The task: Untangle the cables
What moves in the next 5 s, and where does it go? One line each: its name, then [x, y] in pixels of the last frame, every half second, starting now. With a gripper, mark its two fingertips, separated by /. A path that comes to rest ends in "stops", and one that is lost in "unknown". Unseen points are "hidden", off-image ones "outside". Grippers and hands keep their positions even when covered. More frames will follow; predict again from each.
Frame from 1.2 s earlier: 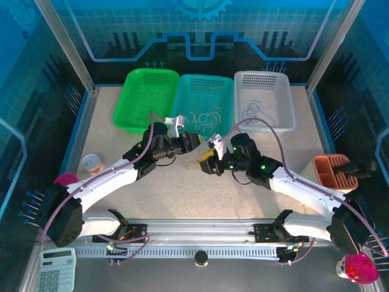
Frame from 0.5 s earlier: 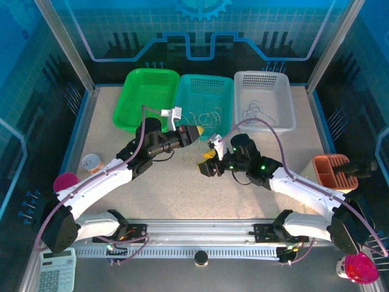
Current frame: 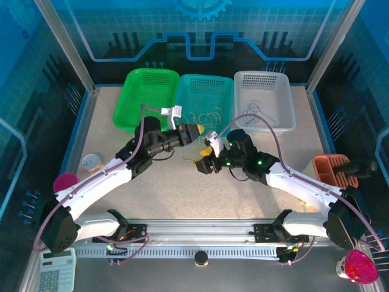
thin yellow cable: [193, 150] [189, 144] [193, 139] [196, 135] [196, 137] [191, 124] [176, 116] [163, 102] [154, 101] [151, 112] [151, 119]
robot's left gripper: [203, 128]/[203, 128] [204, 123]/[204, 123] [205, 117]/[205, 117] [208, 117]/[208, 117] [210, 118]/[210, 118] [195, 100]/[195, 100] [171, 86]/[171, 86] [153, 61]/[153, 61] [147, 63]/[147, 63] [144, 77]/[155, 75] [141, 80]/[159, 76]
robot's right gripper: [194, 162]/[200, 154] [191, 165]/[191, 164] [201, 164]/[207, 156] [203, 158]/[210, 147] [196, 153]/[198, 149] [202, 161]/[202, 160] [201, 163]/[202, 163] [207, 151]/[215, 144] [223, 145]/[234, 139] [229, 149]/[240, 144] [228, 153]/[242, 147]

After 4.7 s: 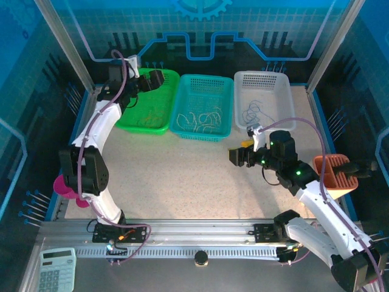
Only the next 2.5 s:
robot's left gripper: [142, 80]/[160, 76] [148, 102]/[165, 101] [130, 134]/[152, 135] [109, 132]/[133, 129] [118, 141]/[139, 139] [126, 138]/[146, 138]
robot's right gripper: [229, 150]/[241, 144] [227, 157]/[243, 150] [235, 154]/[255, 151] [245, 142]/[267, 141] [248, 139]/[271, 136] [255, 141]/[276, 140]

